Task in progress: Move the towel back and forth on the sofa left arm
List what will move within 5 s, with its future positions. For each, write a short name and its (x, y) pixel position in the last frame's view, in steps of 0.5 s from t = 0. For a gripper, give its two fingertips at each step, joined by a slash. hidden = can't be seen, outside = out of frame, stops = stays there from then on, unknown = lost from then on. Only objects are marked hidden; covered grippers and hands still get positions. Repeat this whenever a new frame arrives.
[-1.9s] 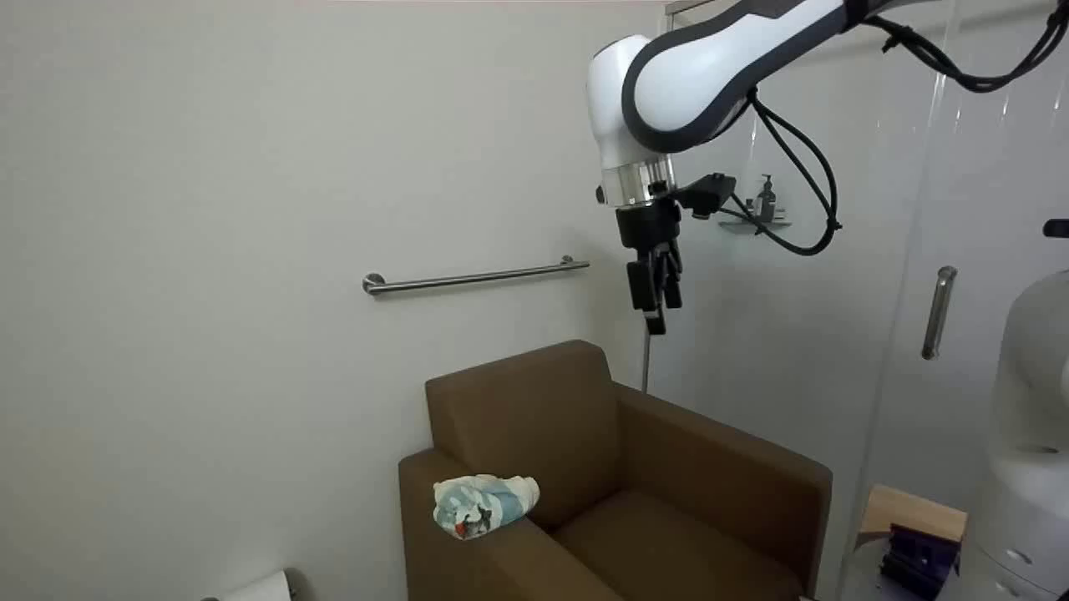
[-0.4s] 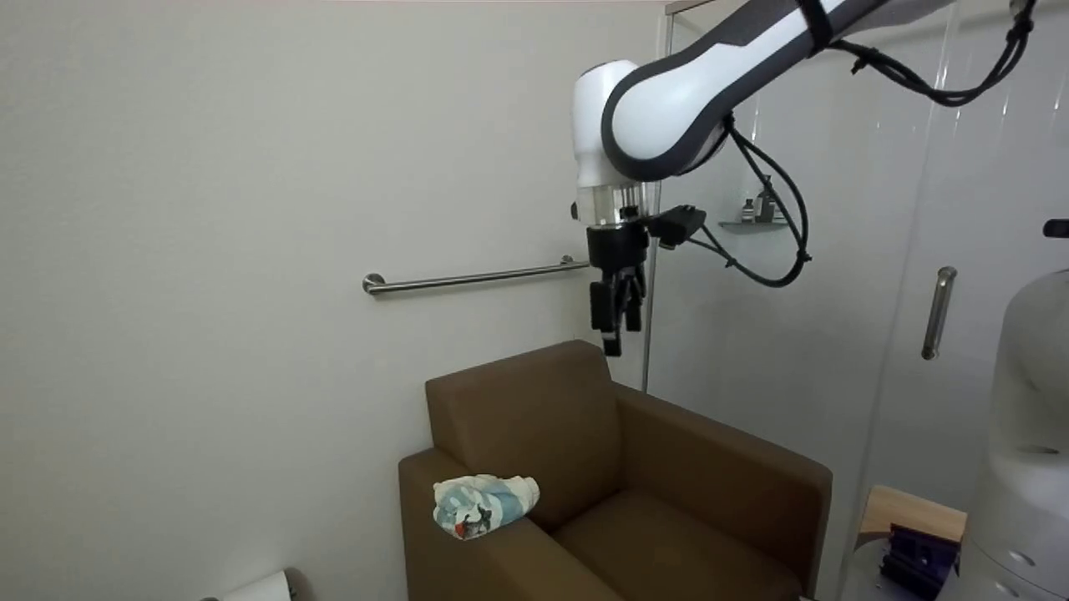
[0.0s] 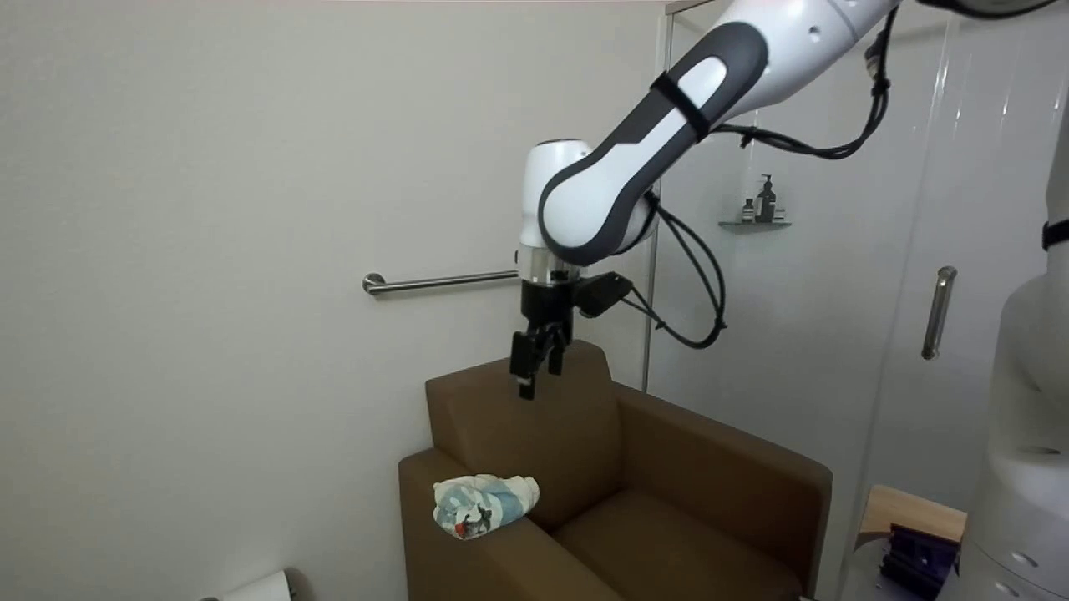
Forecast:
white and blue patterned towel: (483, 504) (483, 504) (483, 504) (483, 504) (483, 504) (484, 505) (484, 506) (482, 506) (483, 509) (501, 516) (519, 524)
gripper: (554, 375)/(528, 397) (503, 401)/(474, 423) (498, 395)/(468, 416) (492, 419)/(461, 435) (485, 460)/(454, 477) (486, 486)/(457, 510) (492, 495)/(467, 521) (484, 506)/(471, 519) (480, 511)/(475, 517) (488, 515)/(483, 520) (520, 522)/(514, 527)

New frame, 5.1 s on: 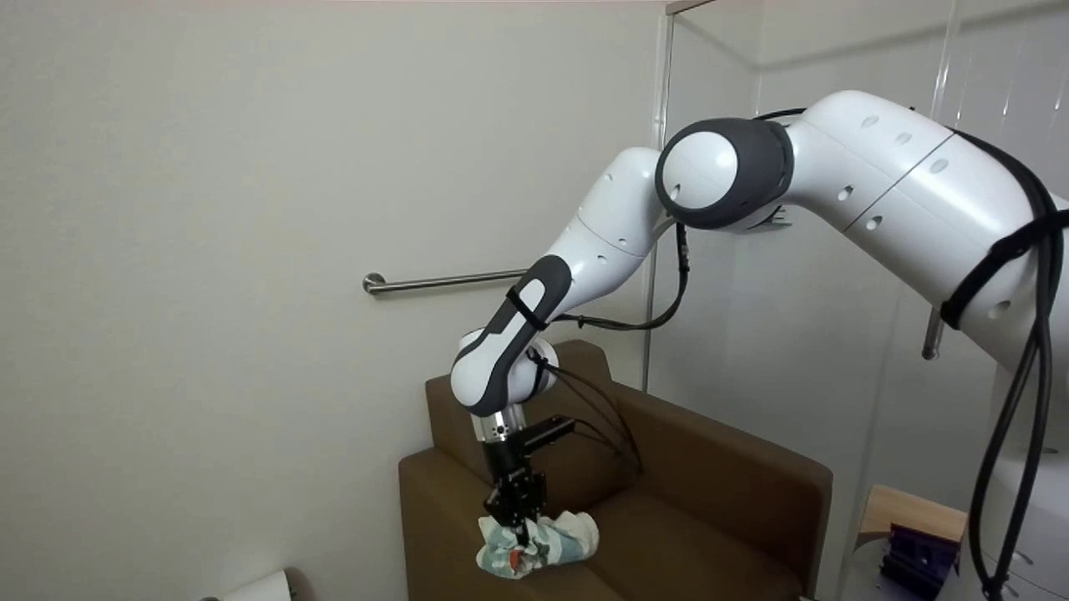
white and blue patterned towel: (534, 543) (591, 578) (604, 590) (550, 555) (508, 522) (480, 504) (466, 491) (466, 536) (500, 541) (559, 578) (590, 594)
gripper: (532, 538)/(525, 543) (610, 593)/(603, 599) (599, 591)/(592, 597) (550, 555)/(543, 561) (499, 512)/(492, 517) (472, 503)/(466, 508) (462, 489)/(456, 493) (469, 541)/(463, 544) (507, 548)/(501, 551) (557, 575)/(549, 577) outside

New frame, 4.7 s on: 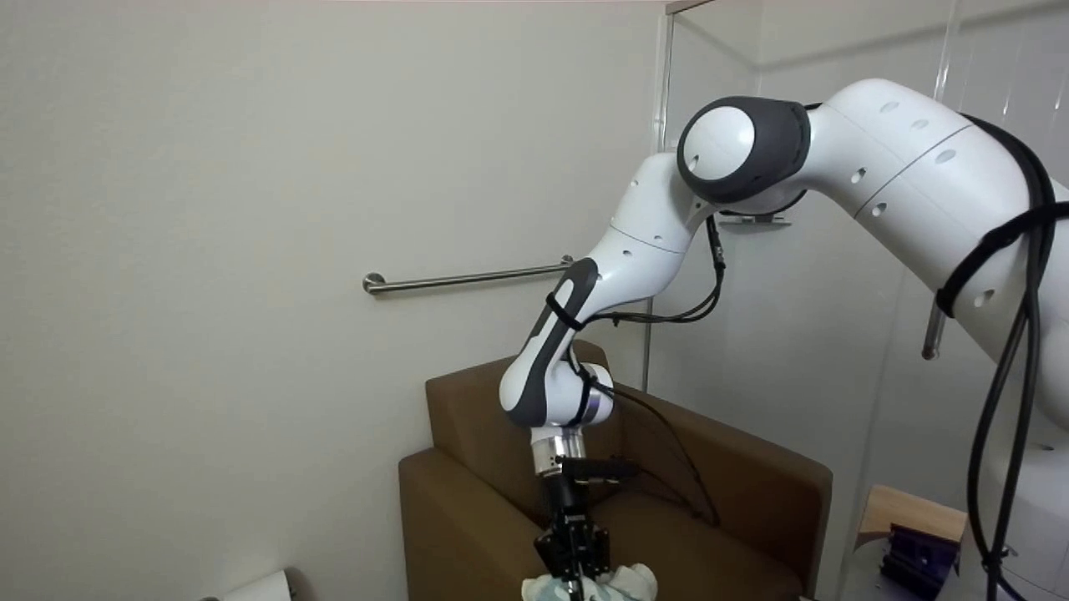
white and blue patterned towel: (588, 598) (591, 591) (543, 555) (500, 519) (487, 509) (494, 520) (501, 531) (535, 557) (569, 577) (577, 574) (553, 553)
gripper: outside (594, 596)/(586, 599) (547, 555)/(540, 558) (502, 508)/(496, 512) (477, 497)/(471, 500) (476, 502)/(470, 505) (495, 532)/(488, 535) (534, 556)/(527, 559) (588, 591)/(579, 594) (602, 587)/(593, 590) (552, 550)/(545, 554)

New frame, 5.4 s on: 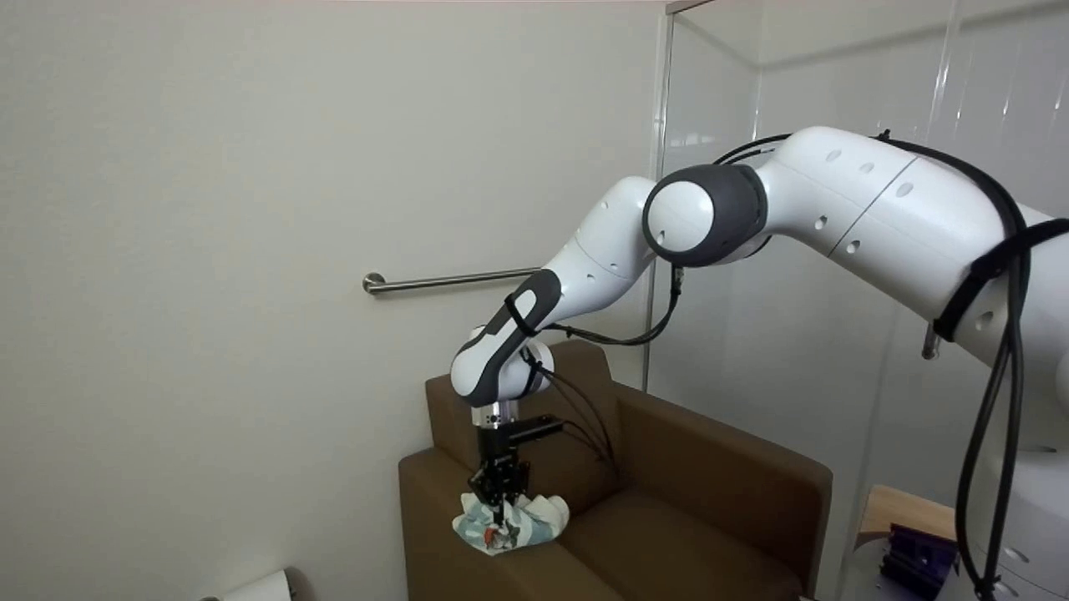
white and blue patterned towel: (509, 523) (480, 497) (478, 509) (486, 531) (521, 559) (574, 580) (604, 592) (595, 584) (540, 544) (505, 518) (495, 518)
gripper: (509, 522)/(503, 525) (476, 495)/(469, 498) (474, 502)/(468, 505) (490, 537)/(484, 540) (524, 564)/(516, 566) (570, 581)/(562, 583) (618, 598)/(609, 599) (596, 583)/(588, 586) (537, 539)/(530, 542) (496, 501)/(489, 504) (476, 485)/(470, 487)

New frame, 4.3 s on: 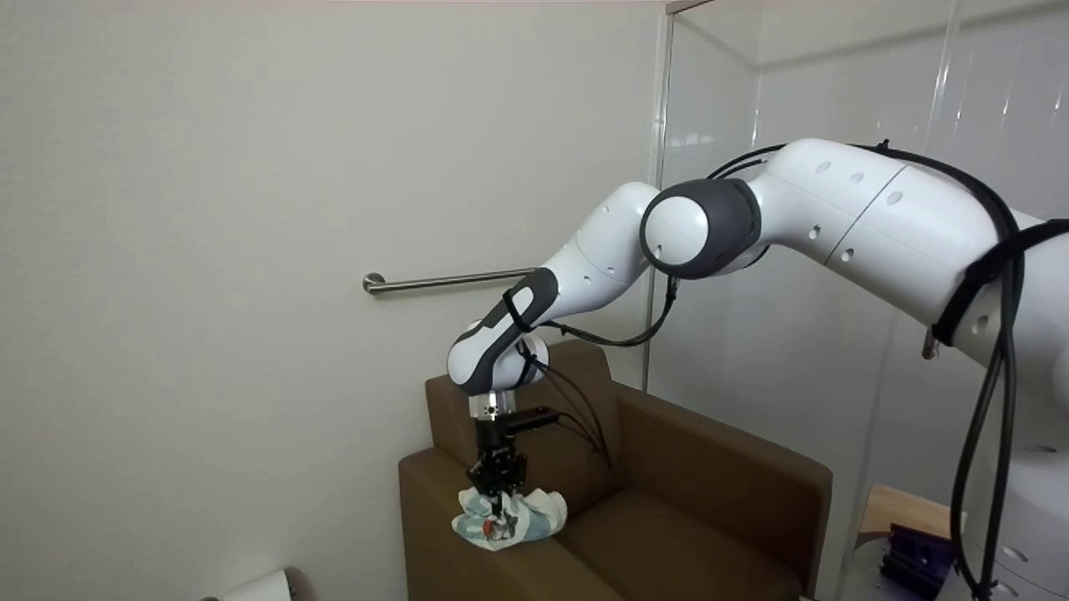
white and blue patterned towel: (508, 518) (498, 518) (488, 519) (482, 521) (523, 548) (563, 574) (587, 590) (571, 577) (532, 549) (513, 537) (502, 531)
gripper: (507, 513)/(501, 517) (482, 488)/(475, 490) (470, 481)/(464, 483) (485, 522)/(479, 524) (520, 568)/(513, 570) (571, 578)/(564, 580) outside (571, 579)/(563, 581) (528, 547)/(521, 549) (492, 509)/(486, 511) (484, 507)/(478, 509)

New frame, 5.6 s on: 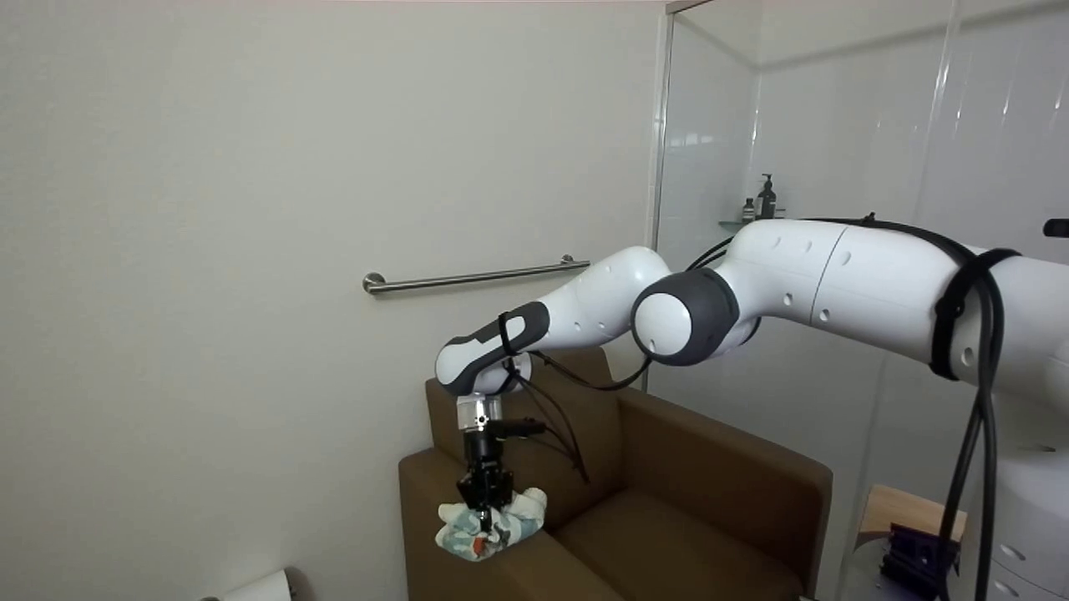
white and blue patterned towel: (489, 524) (515, 542) (544, 559) (573, 573) (594, 584) (559, 562) (498, 514) (488, 511) (480, 516) (493, 558) (524, 566)
gripper: (496, 531)/(490, 533) (519, 548)/(512, 549) (546, 566)/(538, 566) (580, 576)/(571, 577) (600, 586)/(592, 589) (560, 560)/(553, 564) (490, 508)/(484, 511) (478, 496)/(473, 499) (481, 517)/(475, 520) (499, 568)/(492, 572) (536, 576)/(528, 578)

